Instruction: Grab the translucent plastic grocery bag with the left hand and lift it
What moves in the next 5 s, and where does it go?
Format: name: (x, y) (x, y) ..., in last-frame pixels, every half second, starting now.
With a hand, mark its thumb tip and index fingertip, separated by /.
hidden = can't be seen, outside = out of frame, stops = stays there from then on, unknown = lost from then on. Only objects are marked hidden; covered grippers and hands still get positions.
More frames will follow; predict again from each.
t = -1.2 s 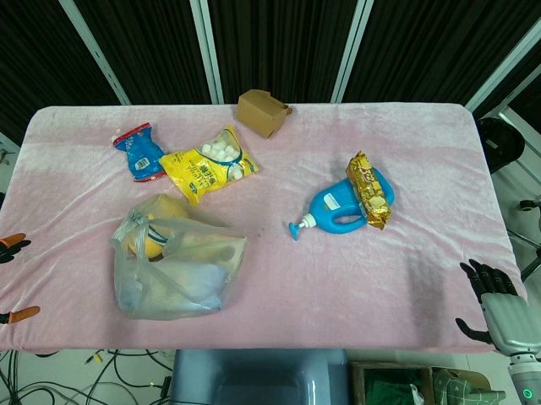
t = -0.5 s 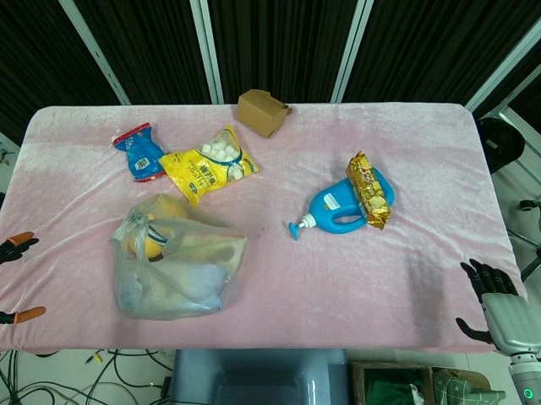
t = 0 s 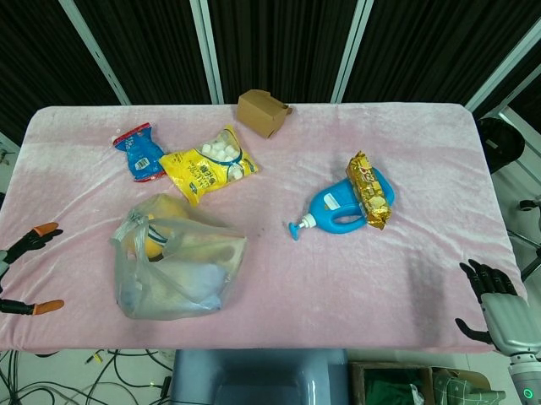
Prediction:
translucent plastic grocery bag: (176, 260) (176, 260) (177, 260) (177, 260) (177, 260) (177, 260) (179, 260) (182, 262) (187, 261) (192, 259) (231, 251)
left robot hand: (64, 303)/(58, 224) (109, 294)/(120, 213) (131, 302)/(142, 219) (133, 309)/(143, 224) (134, 310)/(151, 229) (140, 312)/(163, 234) (174, 313)/(184, 237) (191, 320)/(208, 243) (202, 328)/(227, 248) (225, 316)/(249, 236) (231, 289)/(246, 215)

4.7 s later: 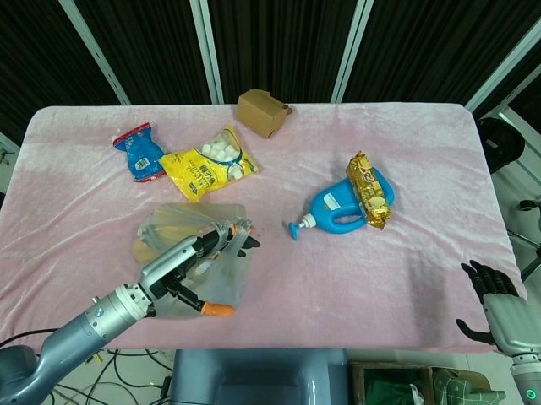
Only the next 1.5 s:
translucent plastic grocery bag: (194, 258) (250, 248) (240, 252) (237, 259)
left robot hand: (234, 311)/(255, 230) (230, 278)/(241, 207) (219, 256)/(218, 209) (208, 216)/(198, 209)

